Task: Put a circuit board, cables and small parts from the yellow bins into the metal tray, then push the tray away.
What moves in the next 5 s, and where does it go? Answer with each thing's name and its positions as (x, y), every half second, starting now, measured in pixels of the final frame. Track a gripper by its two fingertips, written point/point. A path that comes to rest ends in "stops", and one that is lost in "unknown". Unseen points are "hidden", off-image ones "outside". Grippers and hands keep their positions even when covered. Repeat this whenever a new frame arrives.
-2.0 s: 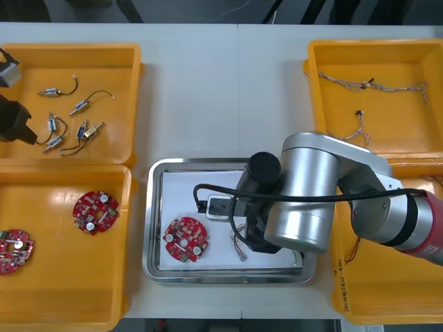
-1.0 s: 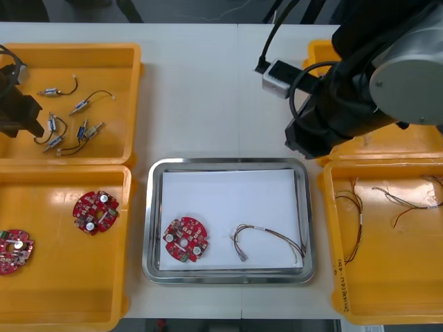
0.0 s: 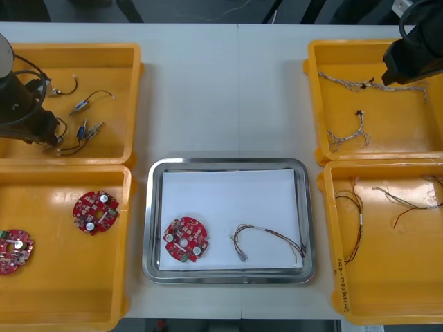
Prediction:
small silver part with black wire: (56, 140) (56, 140) (56, 140) (54, 139) (53, 138) (51, 135) (42, 128) (33, 120) (23, 109) (19, 104) (22, 108)
small silver part with black wire: (51, 127) hidden hidden hidden hidden (48, 124) (43, 117) (38, 111) (31, 102) stops
robot's left gripper: (57, 146)/(36, 143) (63, 148)/(43, 145) (64, 148)/(44, 145) (60, 150)/(53, 149) (61, 149)/(54, 149) (57, 140)/(50, 140) (49, 133)/(43, 132) (39, 130)/(32, 128) (28, 115)/(21, 113) stops
robot's right gripper: (386, 84)/(412, 76) (409, 95)/(437, 92) (396, 85)/(421, 88) (380, 90)/(402, 95) (365, 105)/(385, 112) (356, 105)/(376, 112) (353, 104)/(372, 111) (354, 107)/(373, 114) (354, 113)/(373, 119) (355, 114)/(371, 120) (362, 115)/(363, 115)

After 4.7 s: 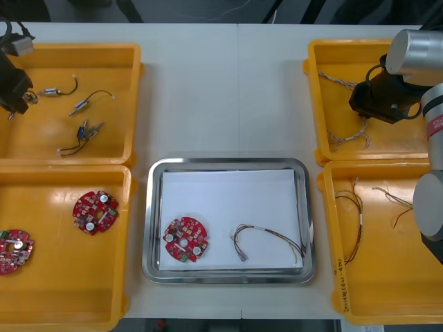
small silver part with black wire: (19, 104) (23, 110) (27, 116) (31, 121) (33, 124) (59, 133) stops
small silver part with black wire: (28, 98) (31, 103) (34, 108) (37, 112) hidden (41, 118) (41, 118) hidden hidden hidden (41, 118)
twisted white cable: (352, 135) (358, 130) (363, 125) (367, 121) stops
robot's left gripper: (25, 114)/(18, 112) (27, 112)/(19, 110) (31, 118)/(24, 116) (37, 129)/(30, 127) (39, 131)/(32, 129) (54, 132)/(36, 127) (56, 133)/(38, 129) (56, 130)/(37, 125) (53, 138)/(37, 128) (57, 141)/(41, 132) (54, 137)/(43, 123)
robot's right gripper: (361, 116)/(364, 117) (364, 110)/(365, 111) (380, 99)/(381, 100) (390, 95)/(392, 96) (382, 92)/(402, 99) (386, 90)/(406, 102) (386, 96)/(402, 112) (380, 97)/(391, 115) (367, 110)/(377, 128) (367, 117)/(376, 134) (365, 114)/(374, 131)

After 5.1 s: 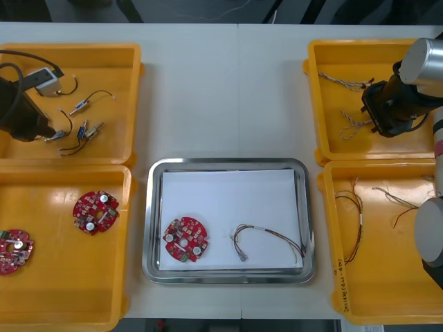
small silver part with black wire: (59, 133) (59, 133) (59, 133) (59, 133) (59, 133) (58, 132) (57, 130) (50, 122) (39, 109) (27, 97) (52, 95)
twisted white cable: (365, 120) (365, 120) (365, 120) (365, 122) (364, 127) (381, 119) (413, 95) (411, 85) (382, 87) (353, 89) (342, 130)
robot's left gripper: (55, 135)/(43, 121) (56, 135)/(44, 122) (60, 147)/(48, 134) (63, 145)/(52, 131) (65, 146)/(54, 132) (63, 141)/(60, 137) (64, 141)/(61, 137) (60, 139)/(57, 135) (38, 127)/(35, 123) (33, 110)/(28, 106) (59, 106)/(53, 102)
robot's right gripper: (363, 113)/(372, 131) (359, 116)/(368, 134) (359, 118)/(367, 133) (361, 125)/(364, 130) (362, 131)/(363, 131) (379, 123)/(380, 124) (423, 98)/(423, 98) (441, 61)/(442, 61) (406, 51)/(406, 51) (359, 87)/(359, 87) (344, 131)/(345, 131)

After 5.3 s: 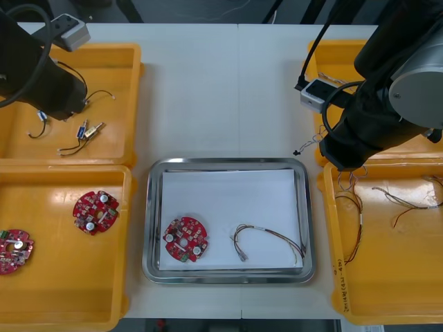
small silver part with black wire: (75, 98) (113, 124) hidden hidden hidden hidden hidden (176, 190) stops
twisted white cable: (334, 154) (330, 158) (329, 158) (329, 158) (329, 158) (329, 158) (328, 157) (314, 168) (280, 192) (267, 201) (262, 205)
robot's left gripper: (79, 109)/(73, 106) (119, 132)/(112, 131) (155, 172)/(148, 171) (178, 189)/(172, 188) (180, 197)/(174, 196) (186, 195)/(171, 194) (191, 197)/(169, 194) (180, 180)/(157, 181) (153, 156)/(128, 159) (135, 138)/(110, 137) (102, 123)/(78, 121)
robot's right gripper: (335, 152)/(335, 151) (330, 156)/(330, 156) (328, 156)/(329, 156) (328, 156)/(328, 156) (328, 156)/(328, 156) (328, 156)/(328, 155) (328, 156)/(328, 155) (317, 160)/(317, 160) (275, 188)/(275, 187) (262, 201)/(262, 201) (259, 202)/(259, 202)

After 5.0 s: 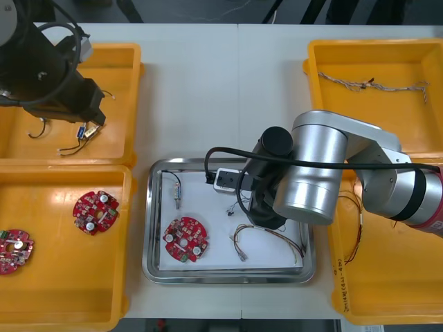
small blue part with black wire: (79, 135) (79, 135) (79, 135) (79, 135) (79, 135) (79, 135) (79, 135) (79, 135) (77, 133) (75, 130) (71, 126)
robot's left gripper: (102, 123)/(78, 121) (72, 115)/(47, 112) (66, 119)/(42, 114) (64, 131)/(42, 126) (69, 133)/(48, 128) (77, 140)/(57, 135) (83, 146)/(63, 140) (84, 153)/(65, 147) (77, 152)/(75, 152) (77, 151)/(76, 151) (69, 138)/(68, 138)
robot's right gripper: (259, 202)/(259, 202) (259, 199)/(259, 199) (259, 208)/(264, 189) (267, 207)/(272, 186) (279, 176)/(290, 155) (305, 128)/(324, 113) (375, 130)/(400, 125) (414, 146)/(442, 144) (429, 165)/outside (424, 170)/outside (424, 173)/outside

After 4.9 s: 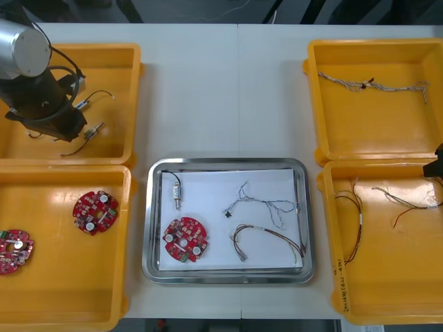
small blue part with black wire: (73, 127) (62, 121) (62, 125) stops
small silver part with black wire: (89, 136) (89, 136) (89, 136) (89, 136) (89, 136) (89, 136) (89, 136) (89, 136) (91, 136) (87, 133) (77, 127)
robot's left gripper: (72, 140)/(71, 140) (56, 133)/(56, 133) (65, 135)/(46, 128) (65, 133)/(46, 127) (74, 128)/(56, 121) (89, 120)/(71, 113) (99, 131)/(82, 124) (102, 137)/(86, 129) (101, 138)/(91, 133) (98, 137)/(93, 135) (85, 129)/(79, 127)

